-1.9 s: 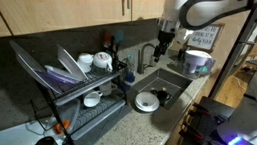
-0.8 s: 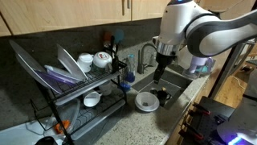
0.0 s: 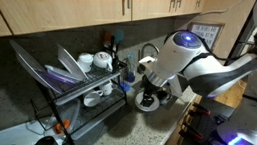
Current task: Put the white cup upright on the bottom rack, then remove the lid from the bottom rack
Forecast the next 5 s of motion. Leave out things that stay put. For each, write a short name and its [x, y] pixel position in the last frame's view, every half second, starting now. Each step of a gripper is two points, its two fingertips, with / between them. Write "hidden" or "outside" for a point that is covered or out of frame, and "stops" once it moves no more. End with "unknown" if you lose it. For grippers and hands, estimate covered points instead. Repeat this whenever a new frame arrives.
gripper: [141, 88]/[141, 104] [135, 91]/[136, 107] [134, 91]/[135, 107] [122, 93]/[123, 111] [115, 100]/[115, 118] [113, 100]/[109, 116] [113, 94]/[106, 108] [110, 90]/[103, 104] [110, 91]/[103, 104] [107, 91]/[100, 104] [105, 89]/[99, 101]

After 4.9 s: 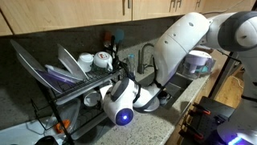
white cup: [92, 98] [92, 98] [92, 98] [92, 98] [90, 98] [90, 99] [91, 102] [92, 104] [94, 105] [96, 105] [96, 105]
gripper: [105, 89]/[99, 102] [103, 89]/[96, 100] [98, 88]/[91, 98] [94, 90]/[91, 94] [94, 91]/[93, 92] [95, 92]/[94, 93] [95, 95]/[95, 96] [97, 97]/[97, 98] [99, 97]/[98, 98] [101, 97]/[101, 99] [102, 97]/[101, 98]

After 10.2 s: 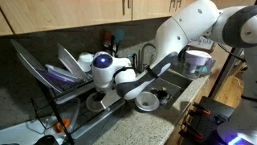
white cup: [96, 102] [98, 101] [100, 100] [102, 99] [104, 97] [106, 96] [106, 96] stops
gripper: [105, 99]/[103, 100] [106, 99]/[105, 100] [109, 98]/[108, 98] [110, 99]/[108, 99] [112, 97]/[110, 97] [113, 96]/[112, 95] [116, 99]/[113, 99] [118, 99]/[108, 99] [119, 98]/[109, 99] [120, 95]/[109, 97] [119, 92]/[108, 94]

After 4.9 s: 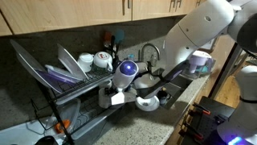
gripper: [119, 93]/[108, 95] [117, 90]/[106, 92] [116, 91]/[103, 94] [111, 92]/[98, 97] [105, 104]/[93, 114] [100, 113]/[88, 125] [100, 114]/[88, 126] [97, 114]/[82, 124] [94, 120]/[77, 126] [90, 117]/[73, 119] [88, 117]/[71, 119]

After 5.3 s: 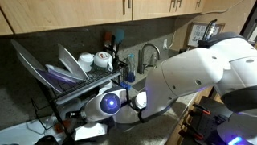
clear plastic lid with orange handle: [63, 118] [63, 118] [63, 118] [64, 117] [64, 116] [69, 115] [75, 114] [78, 112] [80, 112] [83, 119] [88, 127]
gripper: [86, 115]/[70, 117] [86, 114]/[70, 115] [82, 119]/[70, 120] [77, 116]/[74, 116] [78, 113]/[77, 114] [82, 111]/[80, 112] [88, 110]/[87, 111] [91, 108]/[90, 108] [92, 107]/[91, 107] [96, 114]/[95, 115] [105, 126]/[104, 127]

